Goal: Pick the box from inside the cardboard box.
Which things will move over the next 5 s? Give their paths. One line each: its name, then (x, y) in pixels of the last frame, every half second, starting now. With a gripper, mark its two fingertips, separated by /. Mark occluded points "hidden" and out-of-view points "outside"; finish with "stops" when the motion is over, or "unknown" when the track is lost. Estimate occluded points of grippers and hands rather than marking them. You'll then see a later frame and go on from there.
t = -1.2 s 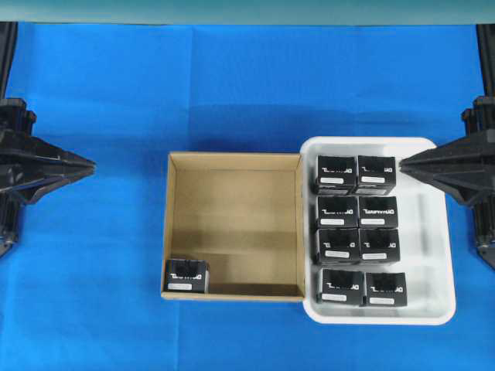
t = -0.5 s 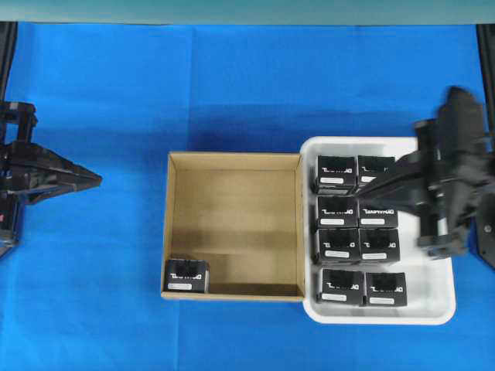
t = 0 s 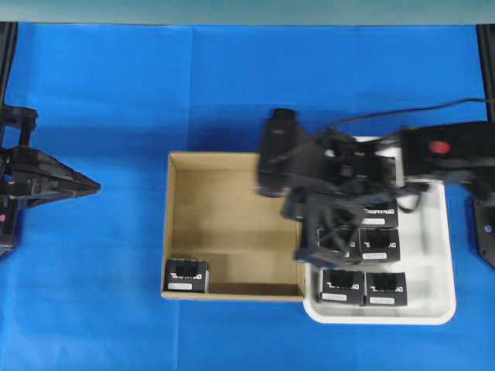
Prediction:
small black box with white label: (186, 276) (186, 276) (186, 276) (186, 276) (186, 276) (186, 272) (186, 264) (186, 259) (186, 260) (186, 260) (197, 244)
robot's left gripper: (99, 186)/(99, 186) (94, 193)/(94, 193) (91, 196)/(91, 196) (86, 200)/(86, 200) stops
robot's right gripper: (284, 214)/(284, 212) (238, 236)/(238, 229) (212, 266)/(216, 215) (187, 281)/(193, 235) (182, 297)/(188, 250) (183, 288)/(188, 241) (186, 267)/(192, 220) (185, 283)/(184, 233) (187, 276)/(184, 227) (183, 281)/(181, 237) (185, 258)/(184, 226)

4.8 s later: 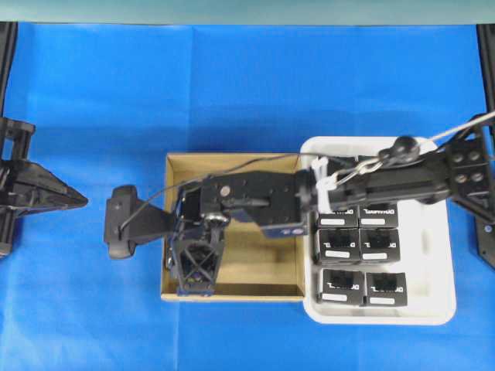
small black box with white label: (187, 256) (251, 218) (354, 188) (416, 195) (428, 211) (422, 212) stops
robot's left gripper: (87, 201)/(87, 201) (87, 201)/(87, 201) (86, 200)/(86, 200) (86, 199)/(86, 199) (87, 199)/(87, 199) (87, 199)/(87, 199) (87, 199)/(87, 199) (89, 200)/(89, 200) (89, 199)/(89, 199) (90, 195)/(90, 195) (81, 185)/(81, 185)
robot's right gripper: (181, 269)/(181, 237) (234, 225)/(234, 190) (355, 206)/(354, 171) (429, 213)/(427, 181) (424, 223)/(419, 191) (419, 225)/(414, 195) (419, 235)/(413, 186) (422, 229)/(417, 180) (435, 207)/(433, 150) (439, 182)/(440, 118) (446, 168)/(447, 97)

